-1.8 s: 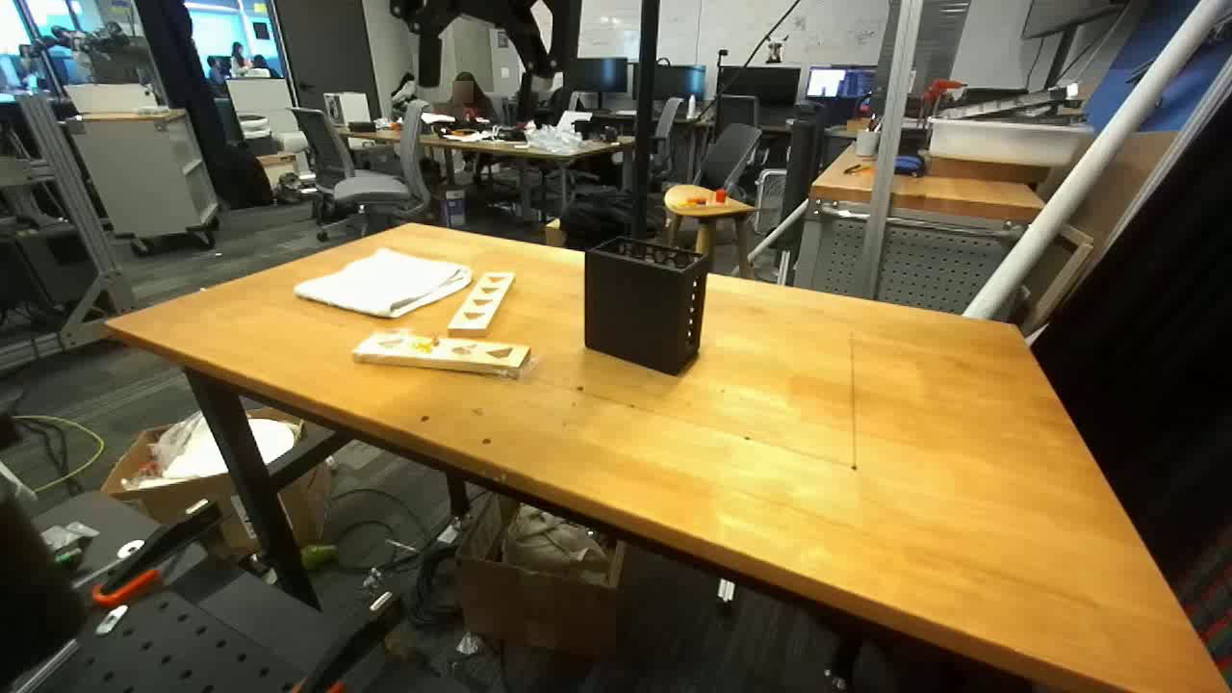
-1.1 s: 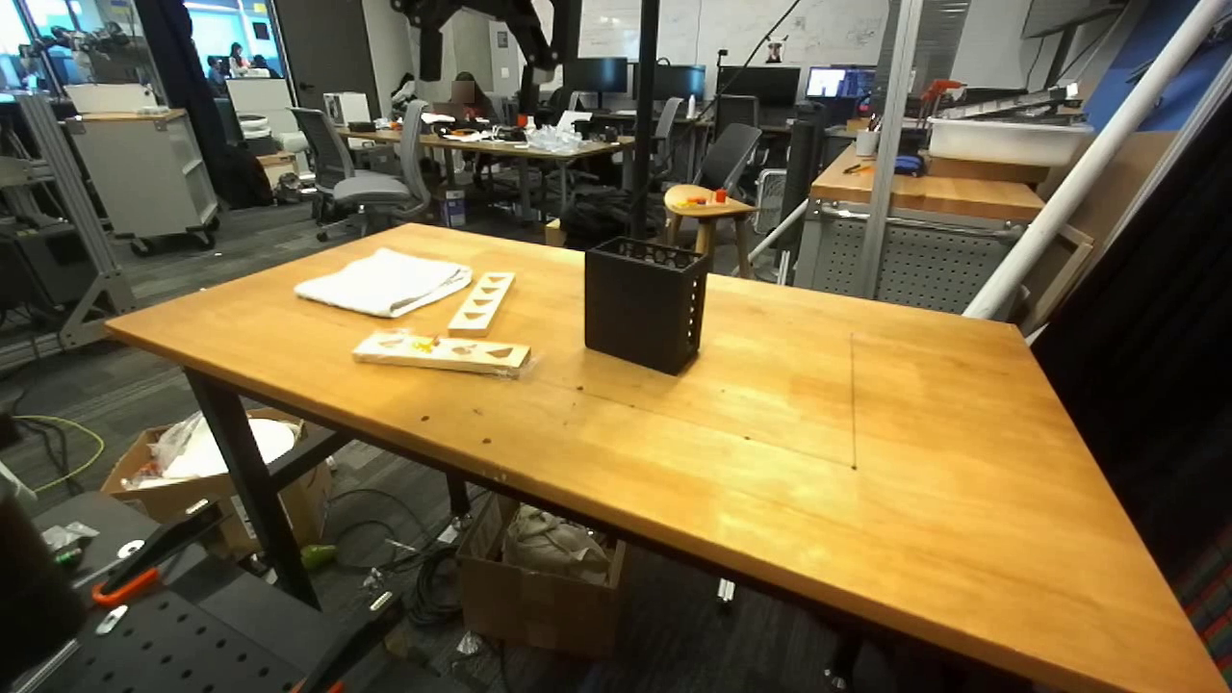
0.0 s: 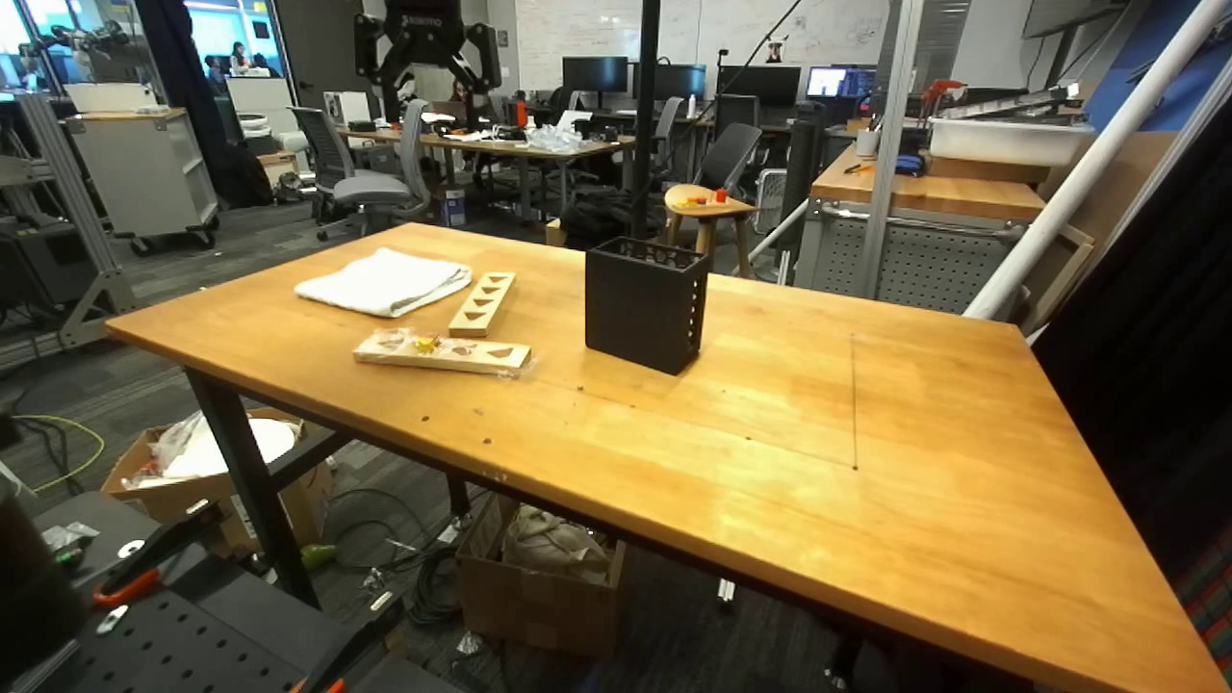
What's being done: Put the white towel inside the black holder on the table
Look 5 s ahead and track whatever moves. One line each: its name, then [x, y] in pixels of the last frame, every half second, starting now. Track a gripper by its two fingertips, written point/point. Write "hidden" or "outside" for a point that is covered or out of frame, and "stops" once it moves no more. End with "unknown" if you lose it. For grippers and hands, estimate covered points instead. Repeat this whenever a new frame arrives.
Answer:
white towel: [385, 283] [385, 283] [385, 283] [385, 283] [385, 283] [386, 283] [389, 282] [402, 269] [425, 235] [471, 190] [537, 162]
gripper: [473, 131]/[399, 125] [450, 141]/[384, 139] [436, 187]/[376, 187] [434, 236]/[378, 238] [429, 274]/[376, 275] [428, 289]/[382, 288] [414, 288]/[396, 288] [412, 281]/[412, 281] [424, 234]/[424, 234] [471, 180]/[470, 180] [551, 147]/[551, 147]

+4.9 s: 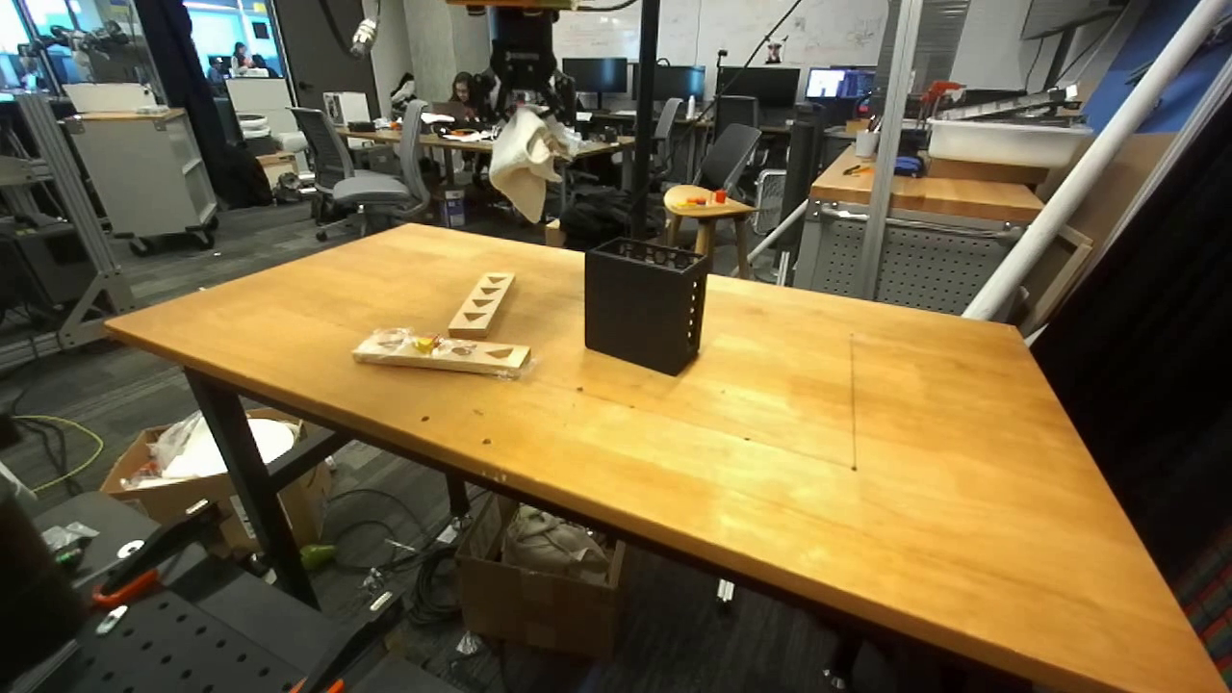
white towel: [527, 160] [563, 166] [598, 173] [631, 182] [627, 218] [623, 245] [623, 253] stops
gripper: [530, 153]/[530, 153] [599, 142]/[599, 142] [632, 152]/[631, 152] [632, 178]/[632, 178] [625, 222]/[625, 222] [614, 252]/[614, 252] [609, 270]/[609, 270] [610, 273]/[610, 273] [629, 264]/[604, 252] [651, 239]/[590, 212] [660, 204]/[604, 186]

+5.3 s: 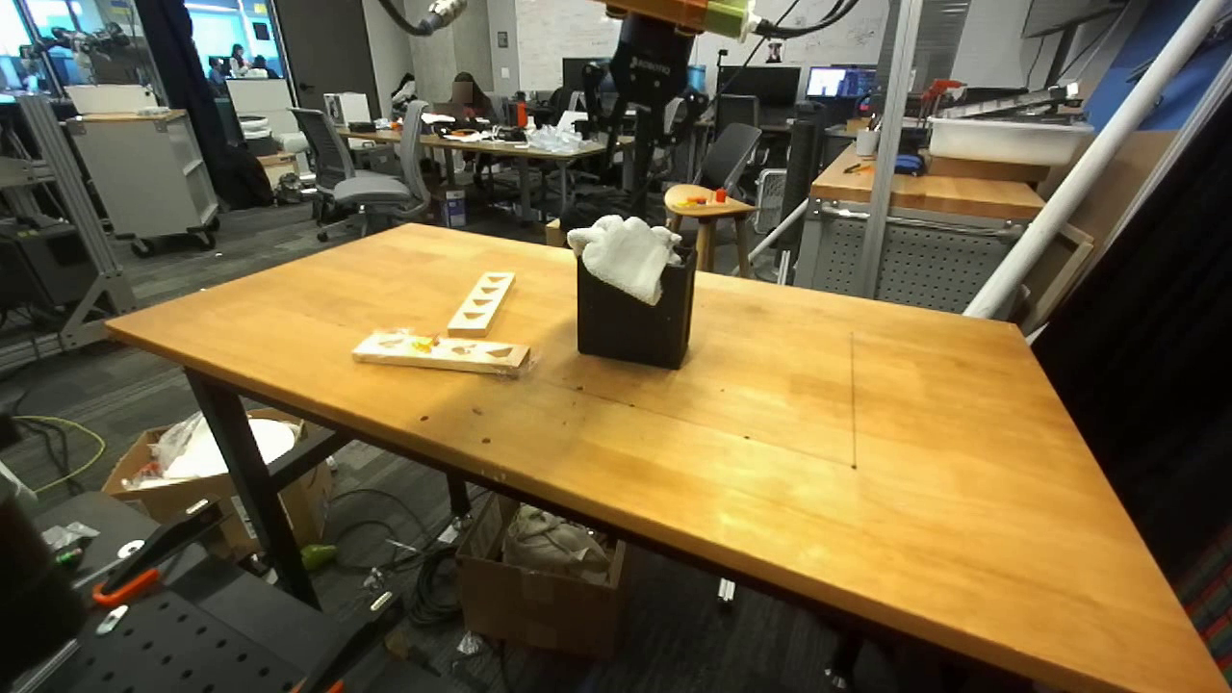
white towel: [626, 256] [626, 256] [626, 253] [626, 250] [611, 248] [602, 246] stops
gripper: [646, 179]/[610, 170] [613, 178]/[612, 178] [620, 210]/[619, 210] [628, 250]/[627, 250] [608, 293]/[608, 293] [596, 299]/[595, 298] [614, 259]/[613, 259] [619, 206]/[618, 206] [601, 227]/[600, 226] [600, 242]/[599, 242] [615, 252]/[614, 252]

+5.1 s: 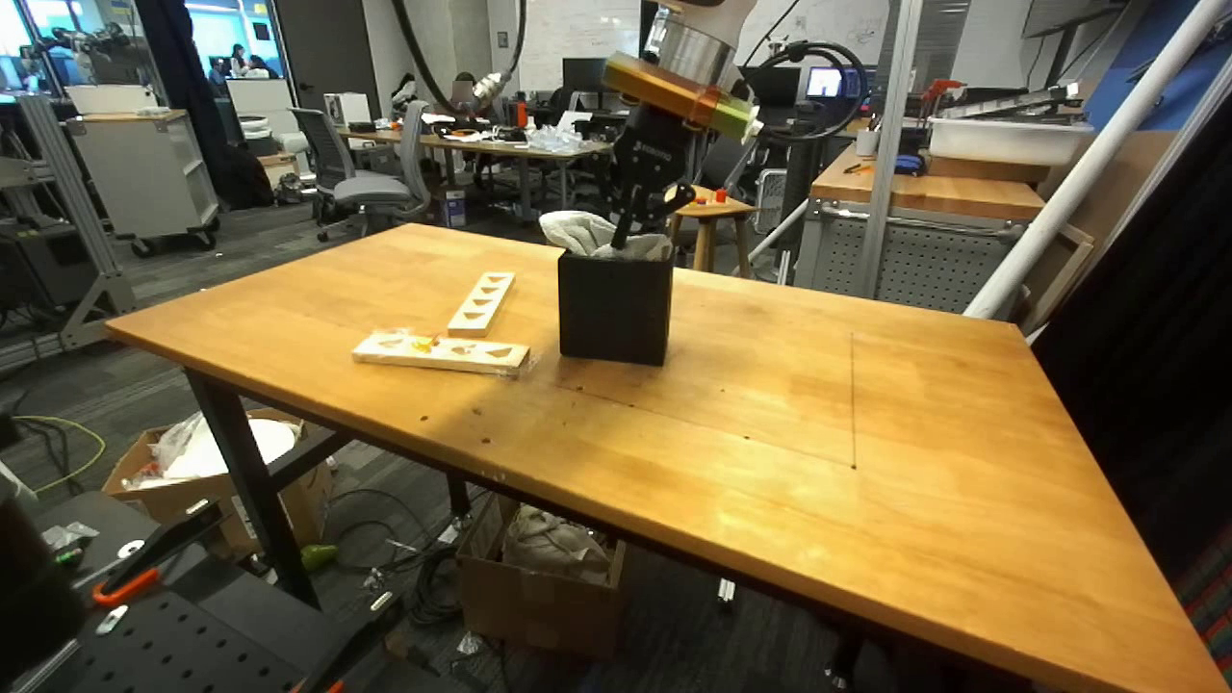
gripper: [620, 251]/[619, 251] [626, 254]/[625, 253] [623, 271]/[622, 271] [600, 286]/[599, 285] [592, 284]/[591, 284] [602, 245]/[602, 245] [587, 186]/[586, 186] [558, 177]/[558, 177] [545, 188]/[544, 187] [551, 205]/[550, 205] [561, 233]/[561, 233]

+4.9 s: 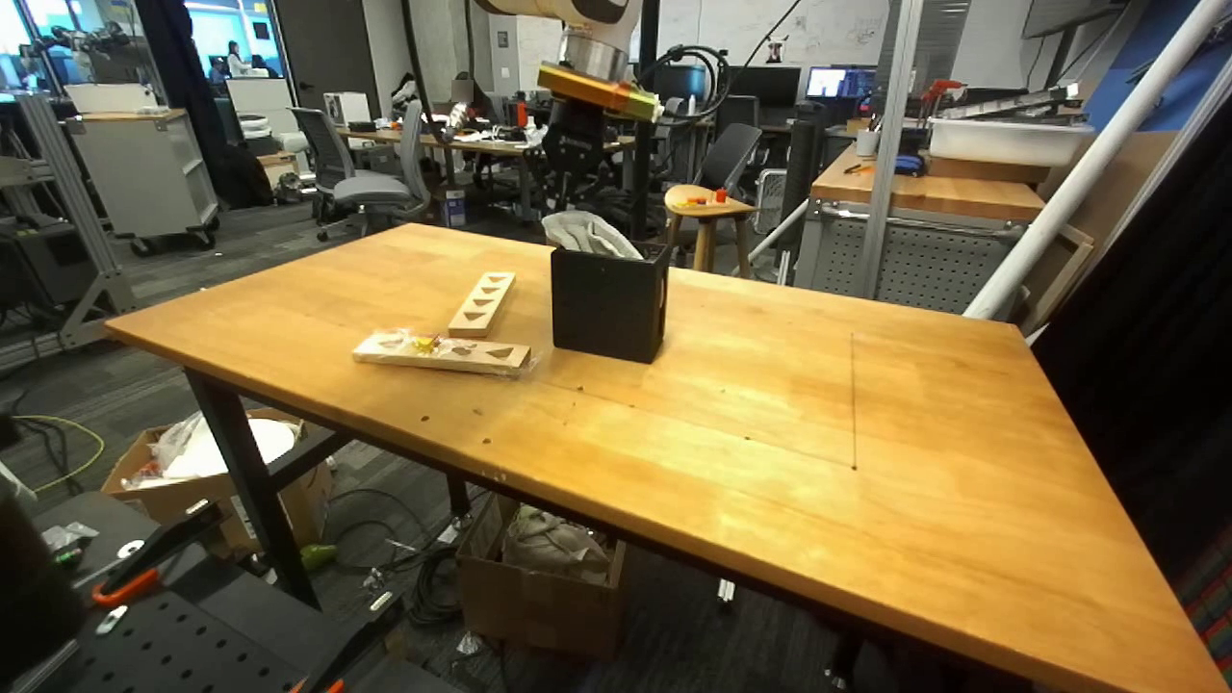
white towel: [593, 246] [603, 247] [614, 248] [615, 250] [621, 253] [626, 255] [628, 257] [629, 258] hidden hidden hidden
black holder: [608, 298] [619, 302] [629, 306] stops
gripper: [559, 231]/[558, 231] [574, 243]/[574, 243] [588, 245]/[587, 245] [587, 235]/[587, 235] [602, 243]/[601, 243] [623, 250]/[622, 250] [624, 258]/[623, 258] [632, 269]/[632, 269] [624, 295]/[623, 295] [614, 315]/[614, 315] [615, 309]/[614, 309]

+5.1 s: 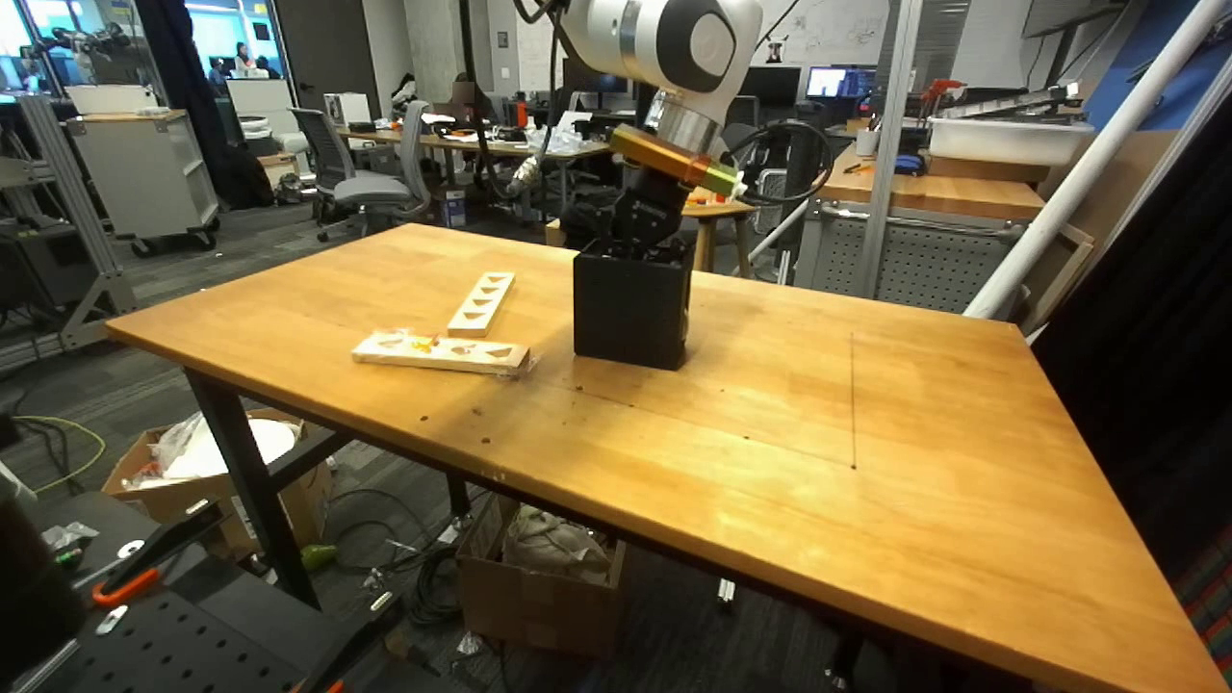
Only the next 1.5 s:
gripper: [618, 299]/[617, 299] [630, 230]/[629, 230] [632, 172]/[631, 171] [637, 149]/[614, 143]

